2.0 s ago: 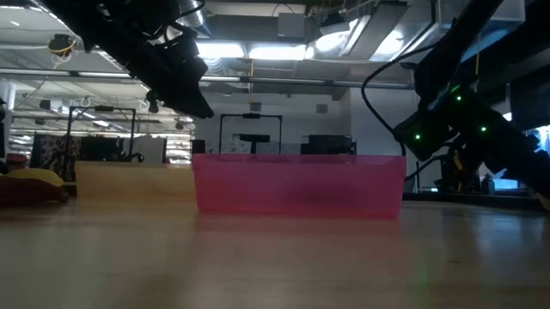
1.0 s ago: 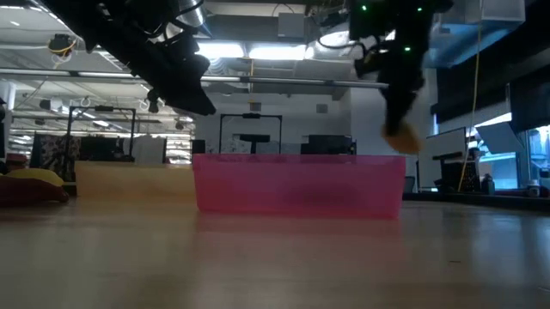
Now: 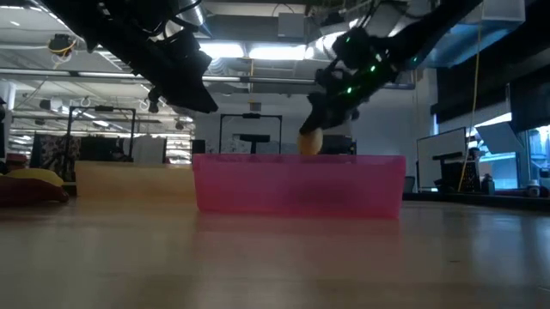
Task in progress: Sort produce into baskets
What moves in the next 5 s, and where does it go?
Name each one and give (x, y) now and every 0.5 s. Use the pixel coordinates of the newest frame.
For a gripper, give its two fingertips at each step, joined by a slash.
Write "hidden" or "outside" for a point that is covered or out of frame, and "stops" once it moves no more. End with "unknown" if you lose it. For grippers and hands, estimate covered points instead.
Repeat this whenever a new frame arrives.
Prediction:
robot's left gripper: (210, 110)/(216, 109) (211, 109)/(217, 108) (211, 109)/(217, 108) (213, 108)/(217, 106) (122, 148)/(124, 144) (111, 161)/(112, 159) (70, 161)/(73, 155) (27, 177)/(31, 182) (38, 166)/(43, 172) (35, 165)/(42, 173) (24, 175)/(29, 188)
robot's right gripper: (303, 129)/(311, 130) (300, 169)/(309, 167) (295, 168)/(310, 166) (282, 109)/(293, 110) (286, 89)/(289, 93) (285, 96)/(288, 100) (284, 94)/(287, 99) (284, 94)/(287, 99) (285, 96)/(288, 101) (286, 98)/(290, 103) (288, 100)/(291, 104)

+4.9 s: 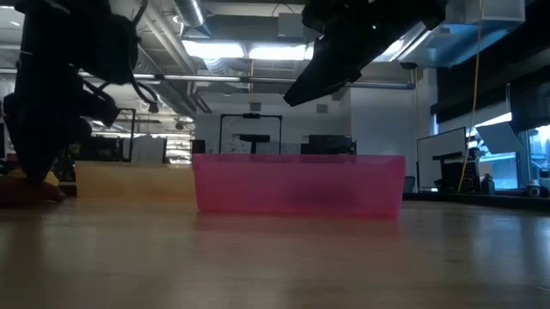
dark red sweet potato: (19, 191) (25, 192) (30, 188) (64, 148) (166, 79) (251, 68) (280, 142) (264, 162) (260, 167) (268, 180) (278, 196)
yellow lemon: (31, 184) (31, 184) (34, 184) (46, 184) stops
robot's left gripper: (29, 172)/(34, 183) (26, 189)/(29, 203) (31, 194)/(27, 202) (80, 157)/(76, 161) (186, 73)/(185, 68) (269, 58)/(271, 57) (290, 142)/(292, 146) (271, 164)/(272, 168) (272, 163)/(274, 167) (271, 161)/(276, 167) (228, 108)/(230, 105)
robot's right gripper: (288, 100)/(291, 104) (289, 101)/(292, 105) (289, 101)/(292, 105) (289, 101)/(292, 106) (290, 102)/(295, 106) (342, 82)/(342, 90) (354, 86)/(353, 93) (353, 87)/(353, 94) (358, 102)/(356, 107) stops

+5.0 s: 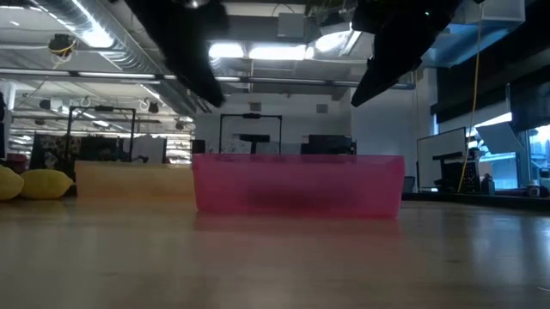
yellow lemon: (45, 185) (45, 185) (45, 185) (45, 185) (42, 184) (33, 183) (36, 183) (89, 154) (147, 114) (205, 73) (263, 32)
robot's left gripper: (221, 106)/(223, 103) (135, 116)/(139, 121) (95, 149)/(102, 155) (63, 159)/(65, 168) (51, 169)/(46, 178) (40, 181)/(34, 188) (45, 180)/(40, 185) (96, 151)/(94, 153) (173, 125)/(173, 123) (243, 72)/(245, 65) (262, 29)/(263, 18)
robot's right gripper: (355, 100)/(354, 105) (353, 98)/(353, 104) (351, 96)/(350, 102) (348, 94)/(348, 100) (349, 94)/(349, 101) (349, 94)/(349, 101) (348, 94)/(348, 100) (338, 83)/(340, 93) (328, 66)/(330, 83) (299, 66)/(304, 81) (262, 51)/(272, 67)

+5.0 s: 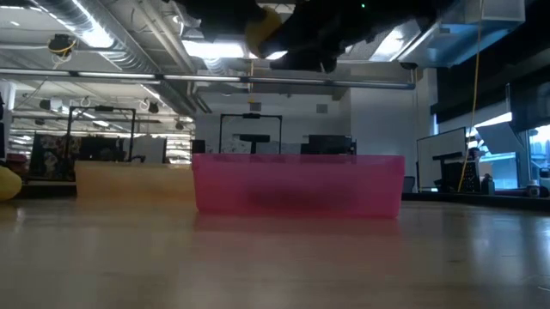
yellow lemon: (263, 32) (266, 32) (266, 35) (286, 82) (305, 129) (316, 157) hidden hidden hidden hidden hidden
robot's left gripper: (262, 29)/(263, 18) (264, 26)/(264, 15) (256, 34)/(256, 18) (227, 91)/(226, 83) (229, 100)/(229, 93) (229, 101)/(229, 94) (228, 101)/(229, 94) (228, 102)/(228, 95) (183, 101)/(179, 93) (190, 88)/(190, 81) (100, 127)/(103, 127)
robot's right gripper: (262, 51)/(272, 67) (258, 35)/(262, 44) (260, 39)/(266, 48) (291, 71)/(297, 73) (304, 130)/(310, 130) (309, 176)/(316, 176) (308, 179)/(317, 179) (306, 170)/(317, 171) (308, 102)/(312, 110) (324, 40)/(312, 59) (327, 41)/(315, 55)

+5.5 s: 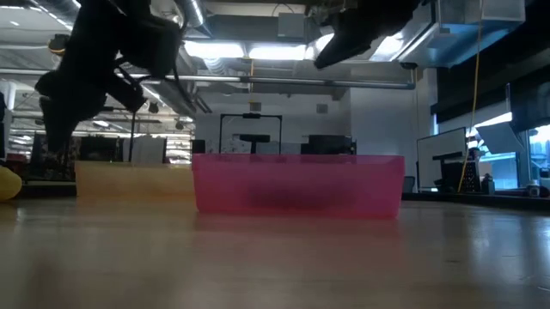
yellow lemon: (2, 184) (2, 184) (4, 184) (19, 185) (39, 185) (57, 179) (68, 181) (78, 185) (83, 187) (92, 183) (119, 158)
robot's left gripper: (58, 144)/(53, 152) (26, 150)/(10, 158) outside (17, 176)/outside (40, 175)/(18, 184) (56, 165)/(34, 171) (82, 176)/(64, 182) (85, 175)/(60, 184) (93, 179)/(72, 188) (73, 198)/(53, 208) (99, 184)/(87, 187)

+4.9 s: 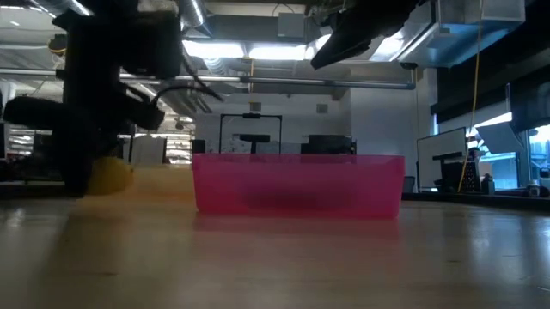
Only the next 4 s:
yellow lemon: (103, 177) (181, 85) (229, 28) (238, 27) (246, 25) (273, 70) (300, 114) (322, 150) hidden
robot's left gripper: (90, 193)/(77, 197) (178, 114)/(172, 105) (239, 57)/(234, 43) (261, 44)/(257, 30) (260, 47)/(256, 31) (243, 81)/(238, 62) (240, 89)/(236, 71) stops
robot's right gripper: (326, 53)/(316, 66) (300, 20)/(294, 39) (272, 11)/(277, 38) outside/(247, 23) (241, 7)/(244, 21) (267, 29)/(272, 35) (304, 109)/(310, 107) (316, 158)/(322, 156) (320, 184)/(326, 181)

